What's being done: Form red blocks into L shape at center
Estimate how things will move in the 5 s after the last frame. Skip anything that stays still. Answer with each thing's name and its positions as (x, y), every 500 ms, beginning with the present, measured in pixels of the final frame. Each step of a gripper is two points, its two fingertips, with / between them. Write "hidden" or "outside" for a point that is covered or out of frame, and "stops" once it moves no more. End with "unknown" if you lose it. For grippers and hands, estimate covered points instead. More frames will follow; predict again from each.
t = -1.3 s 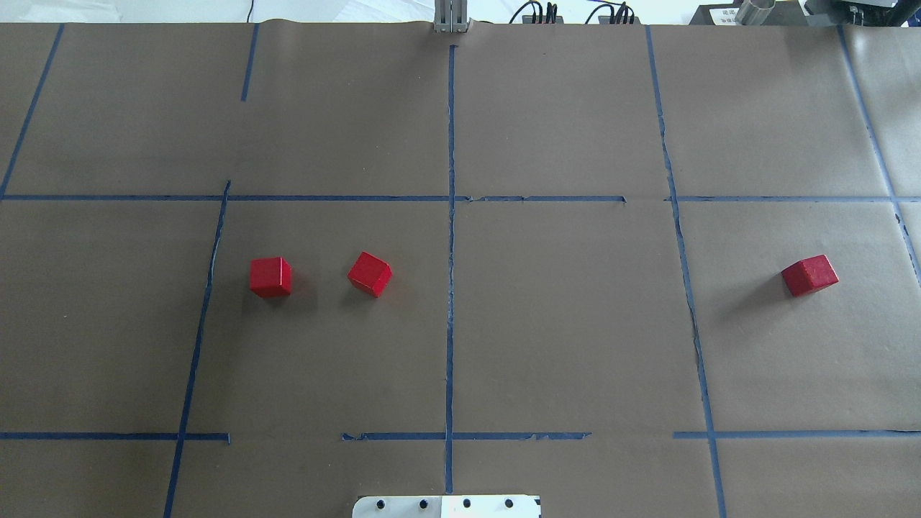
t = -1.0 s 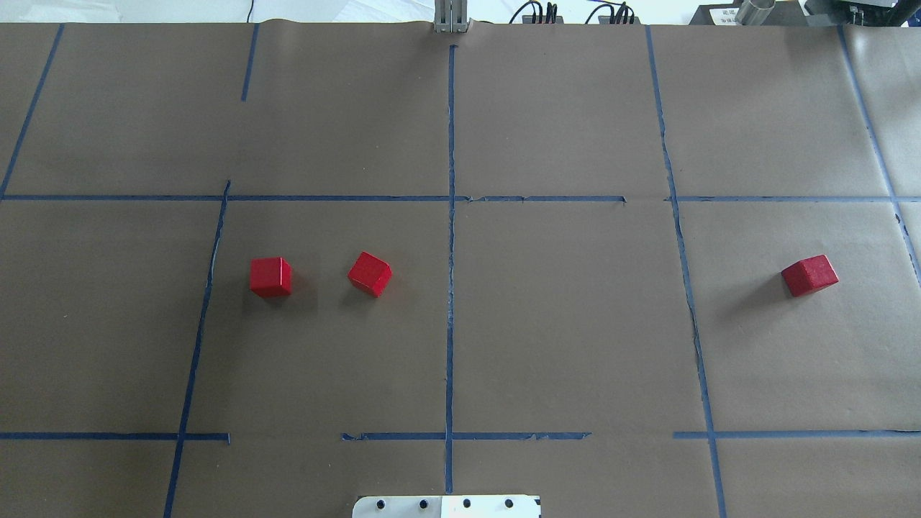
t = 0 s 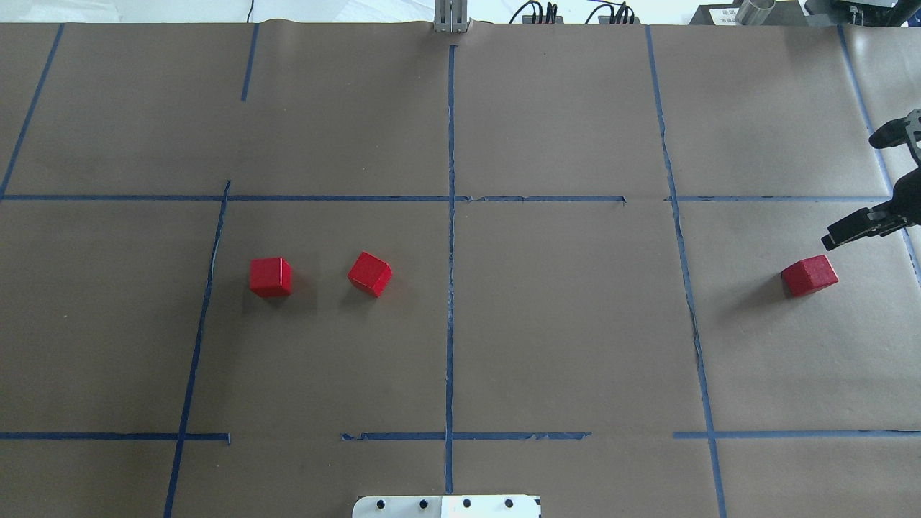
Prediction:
red cube: (809, 275) (809, 275) (809, 275) (774, 275) (665, 274) (556, 274) (470, 279) (448, 294) stops
robot's right gripper: (834, 241)/(884, 230) (806, 268)/(855, 256) (790, 284)/(836, 270) (790, 281)/(821, 272) (724, 243)/(754, 238) (555, 243)/(587, 244) (446, 276)/(478, 279) (432, 289)/(463, 292) (427, 291)/(462, 294) (415, 276)/(470, 280) (468, 182)/(524, 187)

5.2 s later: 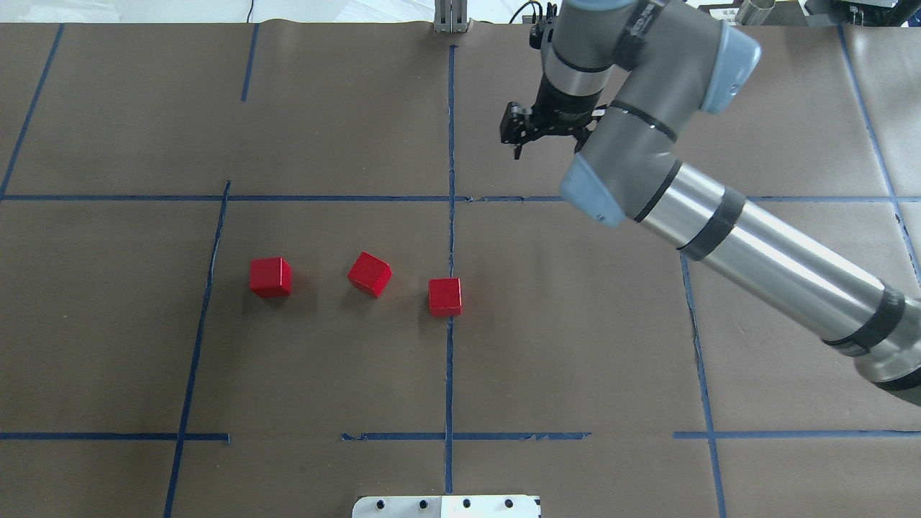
red cube: (370, 273) (370, 273) (370, 273) (370, 273) (370, 273) (370, 274) (369, 276) (374, 272) (383, 264) (392, 257) (425, 257)
robot's left gripper: outside outside outside (7, 180)/(55, 199) (197, 223)/(247, 241) (312, 255)/(364, 272) (336, 257)/(385, 273) (346, 265)/(395, 281) (359, 270)/(391, 281) (379, 255)/(409, 261) (421, 250)/(451, 249)
robot's right gripper: (526, 144)/(582, 146) (741, 101)/(792, 90) outside outside outside stops

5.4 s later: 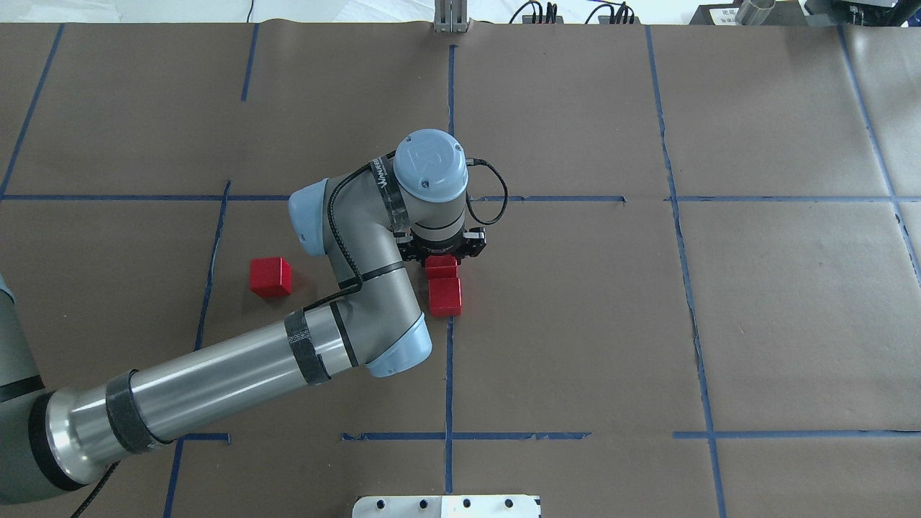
robot's left gripper: (427, 262)/(457, 261) (427, 265)/(457, 263) (428, 266)/(458, 265) (427, 267)/(458, 265) (427, 267)/(458, 265) (426, 267)/(459, 265) (420, 263)/(471, 262) (350, 237)/(406, 242) (259, 241)/(318, 241) (249, 252)/(305, 247) (248, 264)/(303, 259)

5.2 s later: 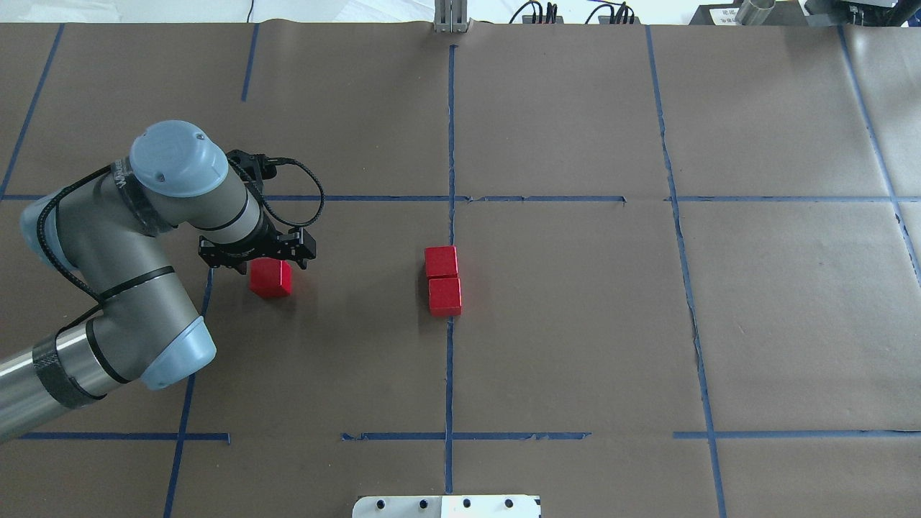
red cube: (271, 276) (271, 278) (276, 278) (296, 262) (338, 252) (371, 254) (398, 259) (409, 267) stops
robot's left gripper: (248, 270)/(303, 265) (252, 275)/(304, 271) (263, 276)/(297, 273) (283, 266)/(314, 256) (326, 267)/(345, 240) (371, 277)/(372, 247) (397, 278)/(393, 249) (409, 286)/(406, 257) (410, 287)/(407, 258) (410, 289)/(407, 256) (407, 292)/(407, 241)

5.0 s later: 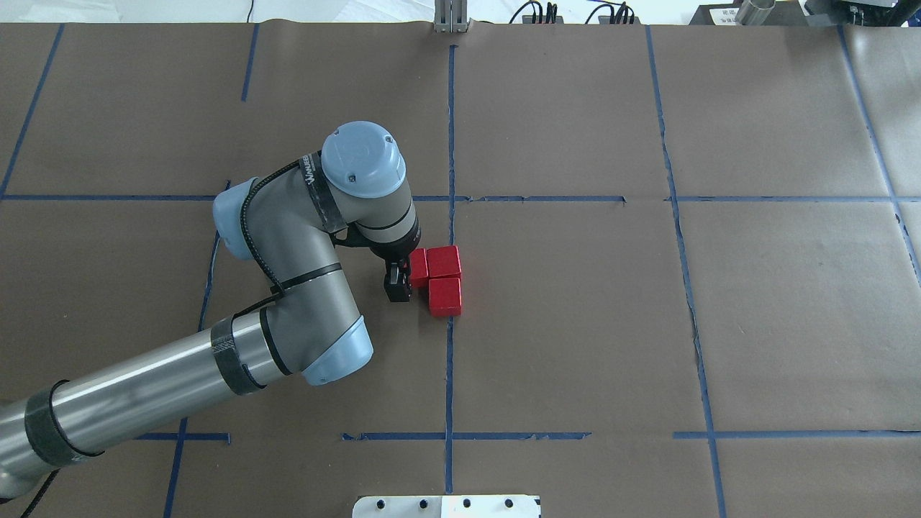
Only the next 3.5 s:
robot's left gripper: (406, 291)/(408, 241) (348, 284)/(377, 234) (215, 254)/(272, 226) (43, 205)/(107, 211) outside outside outside outside

